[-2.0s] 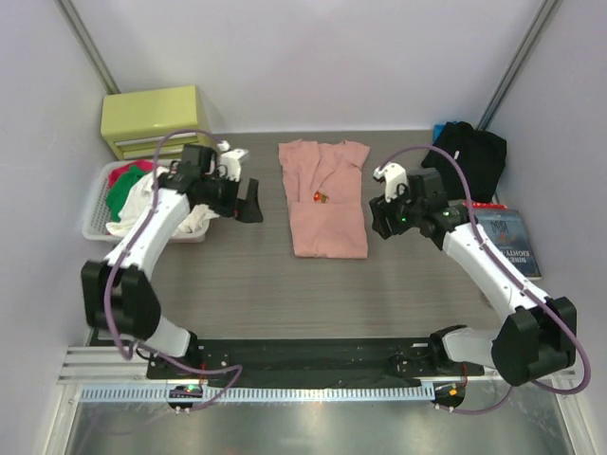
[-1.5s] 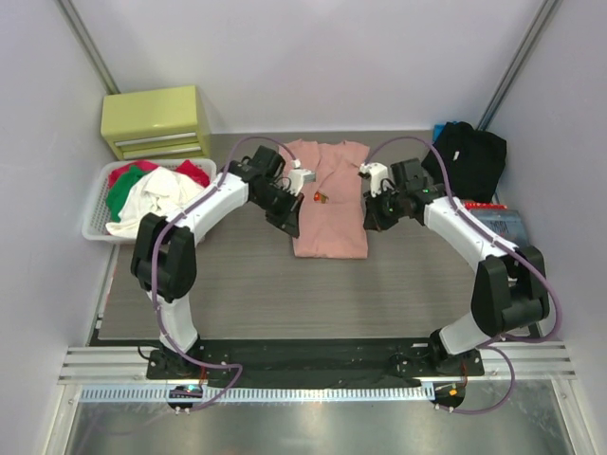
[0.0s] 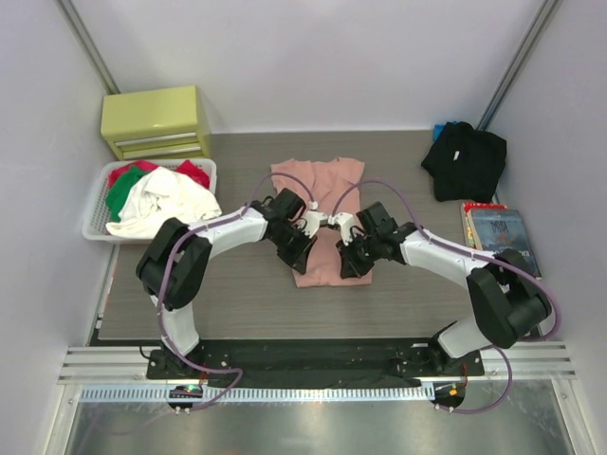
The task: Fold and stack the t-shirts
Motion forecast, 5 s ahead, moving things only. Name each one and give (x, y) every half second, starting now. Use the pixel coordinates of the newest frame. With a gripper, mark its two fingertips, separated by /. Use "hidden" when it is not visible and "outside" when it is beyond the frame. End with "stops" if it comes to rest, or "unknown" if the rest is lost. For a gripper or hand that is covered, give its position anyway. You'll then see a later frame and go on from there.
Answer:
robot's left gripper: (305, 271)/(305, 271) (252, 193)/(269, 205) (265, 189)/(280, 193) (275, 211)/(287, 205) (261, 209)/(275, 201) (270, 208)/(283, 199) (274, 209)/(285, 200) (268, 217)/(280, 206) (274, 236)/(274, 236) (292, 244)/(292, 244) (299, 244)/(300, 244)
robot's right gripper: (342, 275)/(342, 275) (374, 225)/(381, 219) (384, 172)/(395, 168) (372, 188)/(375, 192) (362, 188)/(367, 193) (336, 196)/(342, 200) (338, 195)/(344, 200) (366, 203)/(373, 210) (377, 227)/(377, 227) (344, 246)/(344, 246) (337, 243)/(337, 243)

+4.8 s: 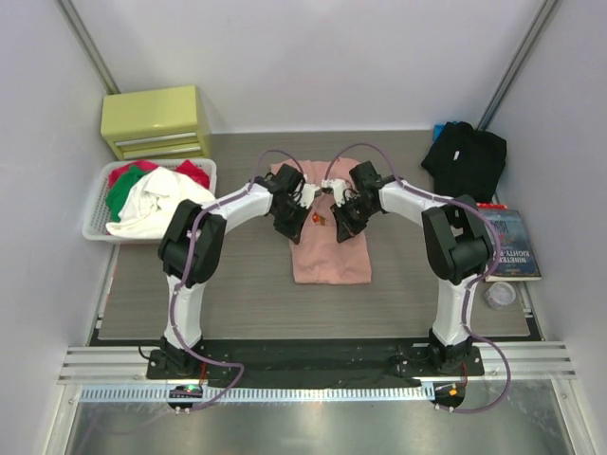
pink t-shirt: (323, 222) (323, 229) (323, 236) (323, 240) (323, 240) (323, 240) (323, 240) (321, 246) (317, 259) stops
robot's left gripper: (299, 242)/(299, 242) (294, 260)/(295, 260) (294, 261)/(294, 261) (257, 215)/(257, 215) (200, 182)/(200, 182) (137, 191)/(137, 191) (120, 201)/(120, 201) (121, 206)/(121, 206) (120, 207)/(121, 207) (135, 218)/(135, 218) (165, 219)/(165, 219)
robot's right gripper: (339, 240)/(339, 240) (337, 262)/(337, 262) (334, 283)/(334, 283) (361, 225)/(361, 225) (368, 213)/(368, 213) (346, 261)/(346, 261) (320, 278)/(320, 278) (313, 289)/(313, 289) (302, 311)/(302, 311) (303, 288)/(303, 288) (372, 198)/(372, 198)

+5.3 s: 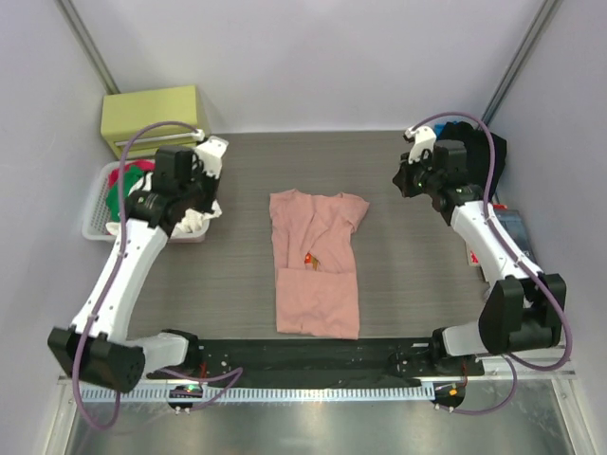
robot's left gripper: (213, 195)/(215, 196) (256, 205)/(269, 212) (258, 210)/(270, 217) (255, 212)/(268, 220) (254, 211)/(267, 219) (253, 216)/(266, 224) (252, 220)/(265, 228) (261, 231)/(278, 237) (244, 226)/(259, 220) (251, 220)/(265, 212) (272, 219)/(284, 210)
robot's right gripper: (394, 180)/(394, 180) (366, 199)/(379, 200) (353, 193)/(362, 195) (339, 195)/(351, 197) (338, 205)/(338, 205) (310, 199)/(320, 196) (322, 203)/(339, 195) (355, 197)/(373, 195) (351, 217)/(364, 219) (351, 213)/(362, 217) (340, 206)/(350, 210)

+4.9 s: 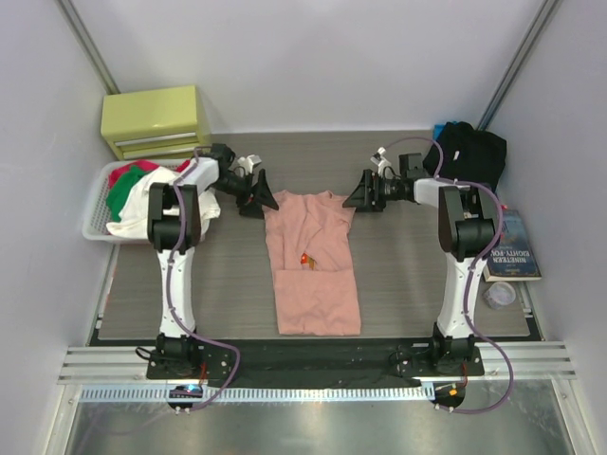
pink t-shirt: (313, 263) (312, 264) (312, 265) (313, 268) (314, 275) (316, 286) (317, 294) (316, 299) stops
robot's left gripper: (268, 217)/(279, 209) (279, 221)/(281, 220) (279, 221)/(280, 220) (281, 216)/(281, 215) (290, 239)/(290, 239) (291, 269)/(291, 269) (292, 289)/(291, 296) (288, 282)/(288, 295) (239, 200)/(266, 217) (207, 189)/(238, 201) (200, 187)/(231, 198)
robot's right gripper: (343, 207)/(352, 211) (334, 210)/(337, 211) (333, 216)/(333, 216) (337, 213)/(337, 213) (340, 234)/(340, 234) (347, 255)/(347, 255) (343, 293)/(339, 285) (350, 284)/(347, 275) (345, 263)/(350, 256) (318, 252)/(318, 252) (304, 275)/(304, 275)

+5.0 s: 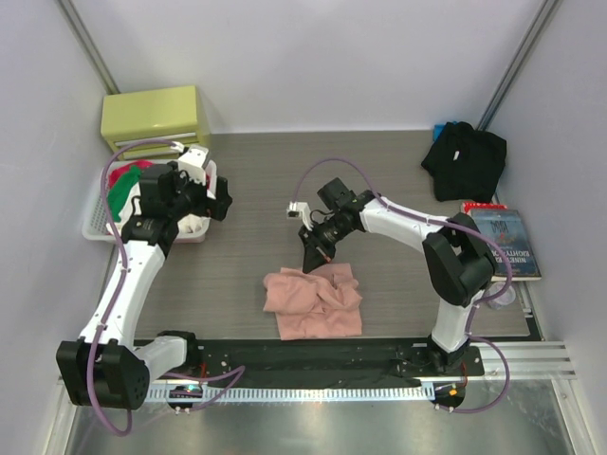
robot's left gripper: (200, 187)/(231, 198) (199, 189)/(230, 201) (197, 196)/(228, 207) (192, 195)/(224, 206) (190, 196)/(222, 207) (191, 202)/(222, 212) (191, 201)/(222, 212) (190, 200)/(222, 212) (185, 200)/(217, 211) stops
robot's right gripper: (304, 271)/(304, 271) (313, 303)/(313, 303) (303, 288)/(303, 288) (296, 288)/(296, 288) (295, 313)/(295, 313) (315, 260)/(315, 260) (310, 267)/(310, 267) (310, 300)/(310, 300) (316, 288)/(316, 288) (306, 296)/(306, 296) (306, 295)/(306, 295)

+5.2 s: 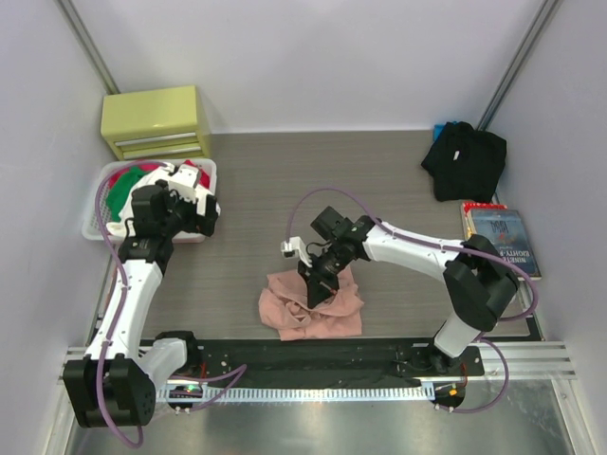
pink t-shirt: (313, 303) (312, 304) (312, 304) (304, 300) (306, 272) (309, 241) (311, 221) stops
robot's right gripper: (309, 307)/(309, 307) (309, 316)/(309, 316) (306, 289)/(306, 289) (303, 286)/(303, 286) (291, 235)/(291, 235) (304, 209)/(304, 209) (317, 216)/(331, 206) (324, 213)/(331, 207) (308, 234)/(318, 224) (310, 240)/(310, 240) (307, 232)/(317, 221)

